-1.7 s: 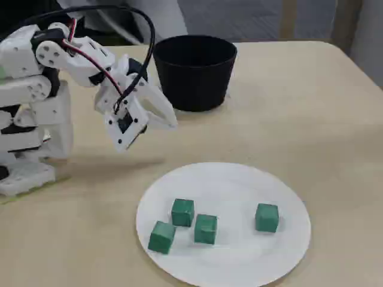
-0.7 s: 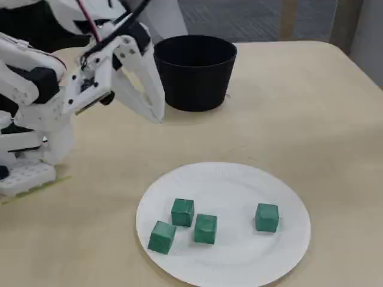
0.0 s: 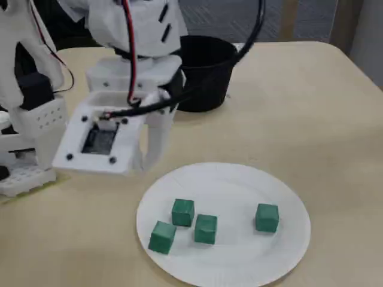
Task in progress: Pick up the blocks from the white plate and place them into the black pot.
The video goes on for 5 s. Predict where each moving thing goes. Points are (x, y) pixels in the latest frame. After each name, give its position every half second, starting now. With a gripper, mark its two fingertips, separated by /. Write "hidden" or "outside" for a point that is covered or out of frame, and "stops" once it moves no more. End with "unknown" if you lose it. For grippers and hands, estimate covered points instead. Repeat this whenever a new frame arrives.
green block: (267, 218) (267, 218) (267, 218) hidden hidden hidden hidden (319, 182) (286, 76) hidden hidden
gripper: (144, 172)/(144, 172) (205, 184)/(206, 184) (234, 188)/(282, 191) (248, 202)/(306, 208) (247, 211)/(304, 218) (256, 214)/(309, 219) (255, 222)/(285, 226) (284, 212)/(300, 213) (310, 58)/(326, 48) (208, 3)/outside (200, 38)/(206, 29)

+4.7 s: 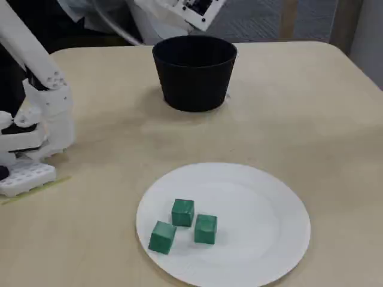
green block: (205, 229) (205, 229) (205, 229) (205, 229) (205, 229) (205, 229) (205, 229) (205, 229) (205, 229) (209, 227) (224, 195)
gripper: (196, 27)/(202, 18) (201, 42)/(207, 33) (207, 56)/(208, 56) (211, 114)/(211, 114) (190, 150)/(190, 150) (175, 192)/(175, 192) (175, 209)/(219, 213) (186, 216)/(237, 221) (191, 228)/(240, 236) (196, 238)/(214, 241) (240, 209)/(257, 208)

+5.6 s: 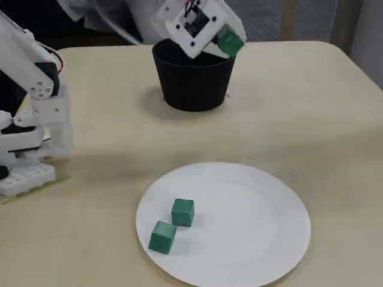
green block: (230, 42) (190, 17) (196, 37) (194, 42) hidden hidden hidden hidden hidden hidden hidden
gripper: (231, 52)/(241, 42) (193, 26)/(199, 16) (198, 43)/(203, 35) (194, 51)/(203, 40) (199, 52)/(199, 51) (240, 52)/(240, 52) (163, 168)/(163, 168) (124, 206)/(146, 211) (138, 223)/(196, 232) (139, 229)/(194, 242) (142, 233)/(170, 242)

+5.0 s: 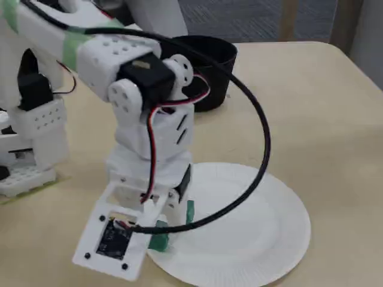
green block: (157, 236) (215, 186) (224, 137) (210, 89) (196, 41) (195, 34) hidden hidden hidden hidden hidden
gripper: (143, 233)/(167, 241) (167, 225)/(183, 228) (274, 43)/(286, 31) (205, 11)/(214, 2) (190, 40)/(199, 33) (193, 39)/(201, 33) (186, 42)/(207, 25) (225, 41)/(225, 41) (228, 96)/(228, 96) (165, 173)/(165, 173) (157, 199)/(158, 199)

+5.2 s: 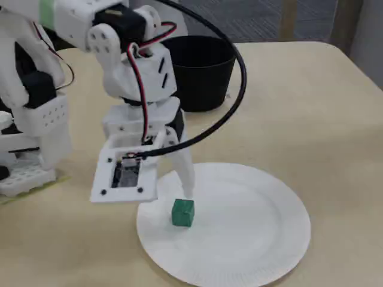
green block: (183, 213) (183, 213) (195, 194) (214, 163) (234, 132) (215, 37) (189, 12) (182, 22) hidden hidden hidden
gripper: (158, 200)/(189, 199) (154, 204)/(210, 206) (158, 208)/(206, 211) (166, 214)/(181, 215) (220, 168)/(235, 163) (221, 23)/(230, 12) (176, 18)/(184, 10) (190, 27)/(199, 21) (196, 26)/(197, 25) (215, 65)/(215, 65) (177, 106)/(177, 106)

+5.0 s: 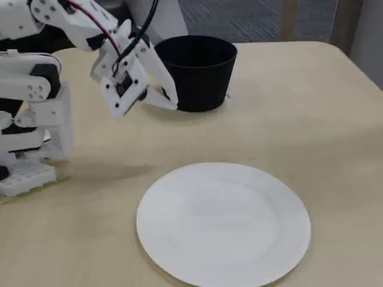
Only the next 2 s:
gripper: (177, 106)/(177, 106) (169, 127)/(169, 127) (165, 136)/(165, 136) stops

